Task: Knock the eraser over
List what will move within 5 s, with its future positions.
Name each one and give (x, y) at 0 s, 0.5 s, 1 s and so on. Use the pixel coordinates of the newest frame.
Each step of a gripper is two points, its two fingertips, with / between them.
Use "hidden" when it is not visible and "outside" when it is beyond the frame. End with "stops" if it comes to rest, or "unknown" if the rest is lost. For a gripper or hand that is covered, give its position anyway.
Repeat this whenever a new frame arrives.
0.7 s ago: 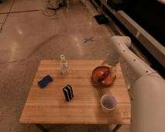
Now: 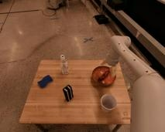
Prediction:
robot's right gripper: (110, 76)/(100, 65) (110, 76)/(100, 65) (110, 76)/(100, 65) (110, 76)/(100, 66) (111, 77)/(99, 66) (112, 85)/(98, 74) (108, 94)/(91, 84) (106, 96)/(87, 87) (105, 97)/(86, 88) (93, 97)/(72, 92) (86, 97)/(66, 93)

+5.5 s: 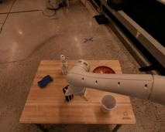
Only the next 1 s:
robot's right gripper: (85, 100)/(65, 95) (85, 100)/(66, 96) (83, 95)/(65, 91)

